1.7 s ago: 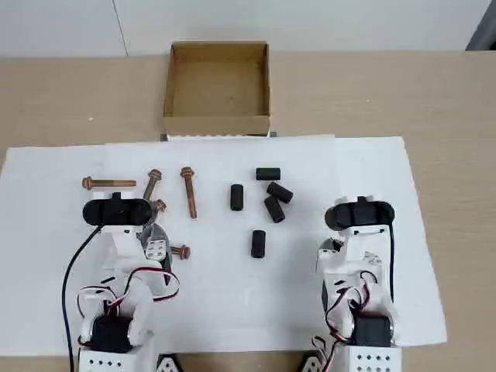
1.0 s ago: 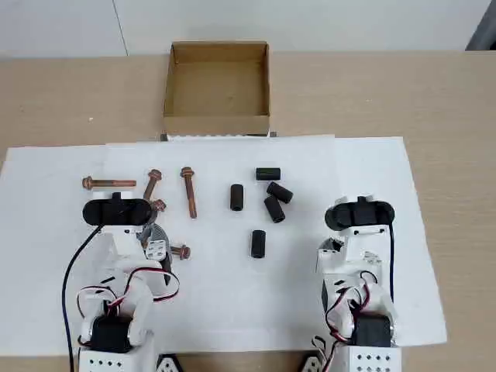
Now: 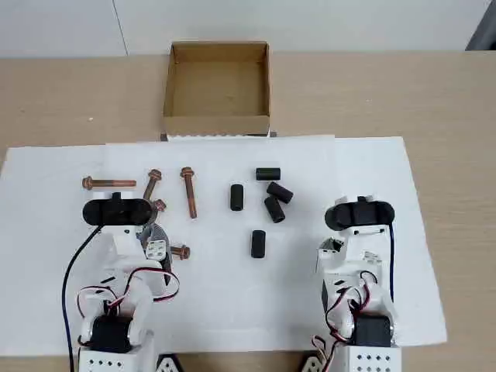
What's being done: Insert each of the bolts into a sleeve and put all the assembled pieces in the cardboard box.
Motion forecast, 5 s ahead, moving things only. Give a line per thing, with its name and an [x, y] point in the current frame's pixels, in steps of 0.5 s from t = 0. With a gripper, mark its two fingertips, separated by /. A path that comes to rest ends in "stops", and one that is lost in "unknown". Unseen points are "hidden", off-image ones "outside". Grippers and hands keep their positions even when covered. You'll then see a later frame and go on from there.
left gripper: [143, 222]/[150, 222] [143, 222]/[150, 222] [148, 214]/[155, 215] [148, 207]/[156, 208] [128, 203]/[136, 204] [102, 178]/[109, 178] [112, 193]/[120, 193] [119, 199]/[126, 199] [118, 201]/[126, 201] [118, 203]/[126, 205] [117, 207]/[125, 209]
right gripper: [329, 239]/[337, 237] [329, 239]/[337, 237] [329, 239]/[337, 237] [329, 239]/[337, 237] [329, 238]/[337, 236] [329, 236]/[337, 235] [318, 233]/[326, 230] [319, 219]/[328, 217] [312, 201]/[323, 198] [300, 189]/[315, 184] [285, 194]/[302, 185]

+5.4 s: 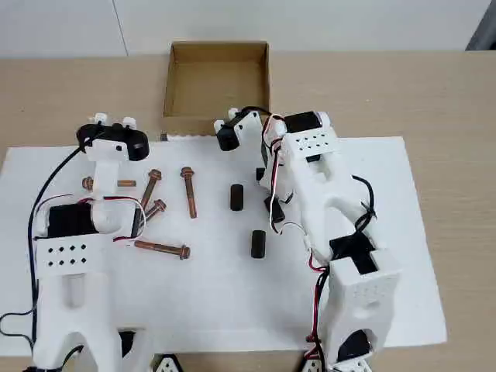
copper-colored bolt: [189, 191] [189, 191] [189, 191] [189, 191] [189, 191] [189, 191] [189, 191] [189, 191] [191, 191] [191, 182] [192, 161]
black cylindrical sleeve: [280, 192] [280, 192] [280, 191] [281, 183] [303, 182] [351, 201] [371, 216] [373, 211] [373, 208] [373, 211] [375, 215]
left gripper: [117, 211]/[125, 212] [118, 211]/[126, 213] [118, 211]/[126, 212] [117, 210]/[125, 212] [120, 200]/[128, 202] [136, 181]/[145, 182] [175, 175]/[186, 177] [178, 174]/[194, 178] [184, 186]/[199, 189] [186, 181]/[196, 182] [187, 158]/[197, 160]
right gripper: [273, 198]/[291, 187] [271, 199]/[289, 187] [271, 195]/[286, 185] [273, 185]/[286, 177] [295, 183]/[310, 177] [343, 198]/[359, 197] [362, 211]/[379, 215] [364, 207]/[381, 210] [364, 205]/[381, 208] [365, 207]/[381, 210] [366, 213]/[383, 214]

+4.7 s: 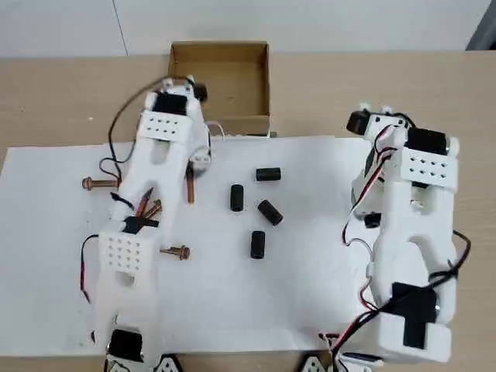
copper-colored bolt: [190, 176] [193, 152] [195, 150] [192, 165] [194, 180] [205, 198] [202, 201] [219, 214] [230, 225] [235, 235] [239, 240]
black cylindrical sleeve: [374, 212] [376, 217] [367, 217] [323, 216] [278, 224] [244, 243] [236, 237] [242, 234] [245, 232] hidden hidden
left gripper: [185, 174]/[195, 175] [188, 147]/[199, 149] [190, 144]/[200, 147] [186, 156]/[197, 158] [187, 171]/[200, 171] [198, 192]/[212, 190] [195, 197]/[209, 193] [210, 210]/[225, 207] [218, 220]/[237, 218] [213, 219]/[243, 223] [190, 207]/[223, 216]
right gripper: [365, 208]/[381, 212] [367, 216]/[385, 216] [357, 215]/[376, 212] [314, 212]/[332, 207] [270, 224]/[287, 215] [235, 248]/[252, 235] [226, 243]/[244, 229] [232, 241]/[249, 227] [235, 240]/[252, 226] [234, 240]/[251, 226] [246, 236]/[263, 223]

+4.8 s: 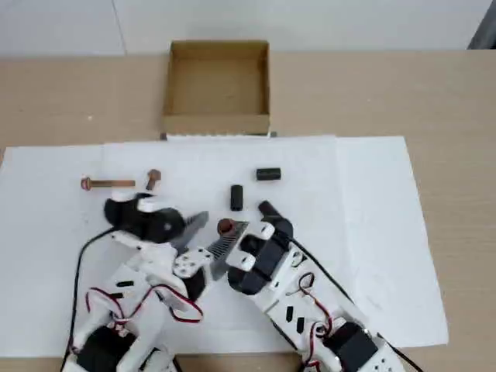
copper-colored bolt: [239, 240] hidden hidden hidden hidden hidden hidden hidden hidden [258, 79] [258, 79]
black cylindrical sleeve: hidden hidden hidden [288, 179] [265, 98] [244, 70] hidden hidden [260, 91] stops
left gripper: [207, 212]/[247, 222] [164, 201]/[187, 206] [131, 198]/[140, 199] [138, 226]/[146, 226] stops
right gripper: [236, 241]/[253, 227] [262, 229]/[279, 217] [283, 212]/[300, 203] [280, 178]/[296, 172] [256, 100]/[272, 95] [236, 74]/[251, 68] [239, 76]/[257, 69] [242, 77]/[262, 71] [250, 96]/[273, 88] [257, 96]/[280, 88] [258, 177]/[279, 169]

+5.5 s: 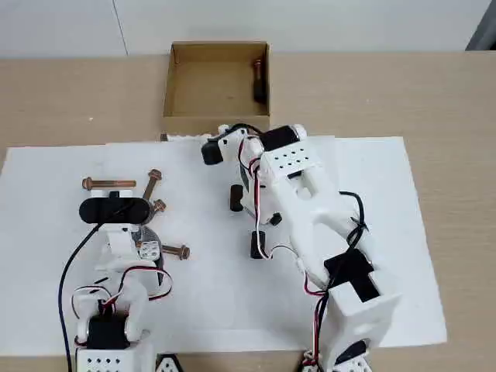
black cylindrical sleeve: [270, 212] hidden hidden hidden [327, 214] [347, 228] [348, 218] [346, 214] stops
left gripper: [139, 226]/[146, 226] [139, 226]/[146, 226] [139, 226]/[146, 226] [139, 226]/[146, 226] [134, 219]/[142, 219] [127, 211]/[136, 213] [129, 219]/[138, 223] [134, 216]/[151, 227] [140, 211]/[158, 223] [141, 211]/[155, 220] [139, 206]/[149, 211]
right gripper: [257, 213]/[277, 202] [261, 219]/[279, 205] [264, 217]/[277, 206] [270, 212]/[285, 202] [318, 217]/[336, 212] [338, 232]/[357, 230] [339, 227]/[357, 224] [336, 224]/[355, 221] stops

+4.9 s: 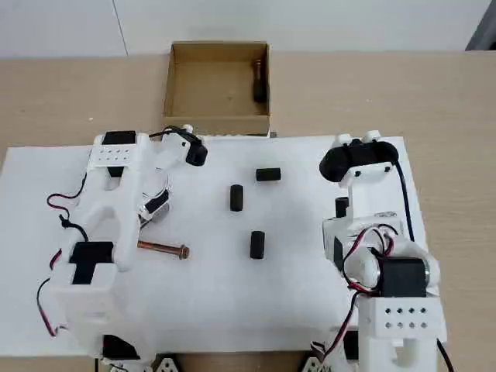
copper-colored bolt: [141, 220] [135, 191] [133, 209] [135, 211] [166, 203] [187, 199] [199, 199] [206, 201] [214, 206] [233, 220] hidden
black cylindrical sleeve: [344, 211] [346, 228] [354, 235] [321, 219] [275, 212] [238, 224] [232, 231] [237, 228] [237, 227] hidden hidden
left gripper: [141, 212]/[150, 218] [133, 182]/[143, 186] [131, 197]/[142, 200] [129, 192]/[141, 190] [155, 188]/[166, 184] [174, 187]/[186, 181] [185, 187]/[198, 181] [193, 188]/[206, 182] [201, 193]/[215, 188] [216, 206]/[234, 204] [212, 199]/[242, 204]
right gripper: [335, 221]/[353, 219] [336, 234]/[355, 232] [343, 232]/[363, 229] [310, 221]/[329, 215] [265, 220]/[283, 210] [229, 232]/[246, 220] [224, 240]/[242, 226] [229, 237]/[246, 223] stops

